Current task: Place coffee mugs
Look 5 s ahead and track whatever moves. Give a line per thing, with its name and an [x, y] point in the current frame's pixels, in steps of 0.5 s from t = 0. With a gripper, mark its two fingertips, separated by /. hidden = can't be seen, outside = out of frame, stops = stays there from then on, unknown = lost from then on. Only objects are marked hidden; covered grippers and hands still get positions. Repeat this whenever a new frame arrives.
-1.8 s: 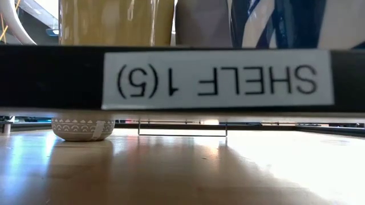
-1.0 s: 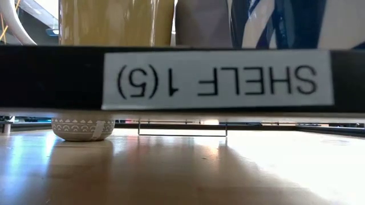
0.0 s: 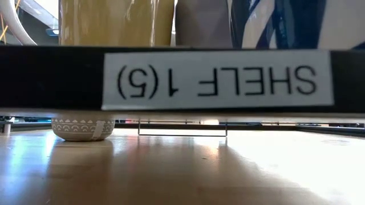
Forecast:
robot gripper: outside outside outside outside [5, 48]/[0, 48] [7, 56]/[0, 56] [5, 51]/[0, 51] outside outside outside outside

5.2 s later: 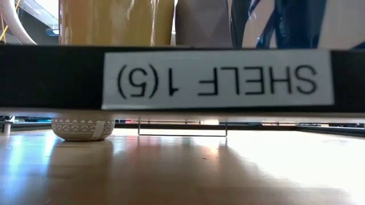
red mug: hidden hidden [31, 2] [40, 4] [54, 8] [68, 11] [81, 12] [93, 12] [77, 13] [77, 14] [74, 16]
yellow mug: [115, 23] [117, 22] [126, 22] [131, 22] [134, 22] [138, 23] [141, 23] [145, 23] stops
black labelled shelf: [182, 83] [198, 80] stops

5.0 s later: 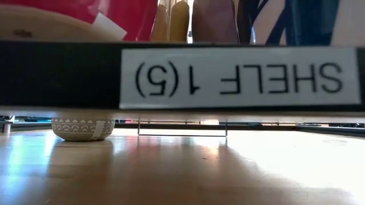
red mug: [74, 16] [79, 17] [81, 18] [83, 18] [85, 19] [87, 19] [90, 20] stops

